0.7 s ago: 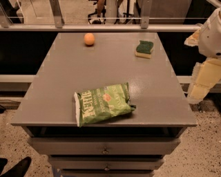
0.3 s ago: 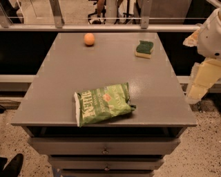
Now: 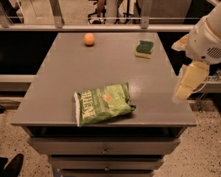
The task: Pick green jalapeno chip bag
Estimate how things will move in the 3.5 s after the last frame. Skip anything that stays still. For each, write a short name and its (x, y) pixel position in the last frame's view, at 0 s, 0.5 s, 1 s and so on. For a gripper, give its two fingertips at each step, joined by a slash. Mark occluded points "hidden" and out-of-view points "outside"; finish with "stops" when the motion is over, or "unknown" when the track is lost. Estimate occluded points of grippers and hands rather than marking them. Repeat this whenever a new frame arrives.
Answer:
green jalapeno chip bag: (103, 103) (103, 103) (103, 103) (103, 104) (100, 109) (105, 101) (114, 82) (122, 66)
robot gripper: (177, 101)/(173, 47) (139, 109)/(138, 61) (115, 119)/(117, 73) (102, 125)/(105, 83) (98, 117)/(100, 91) (102, 104)/(104, 88) (111, 83)/(113, 71) (118, 68)/(121, 56)

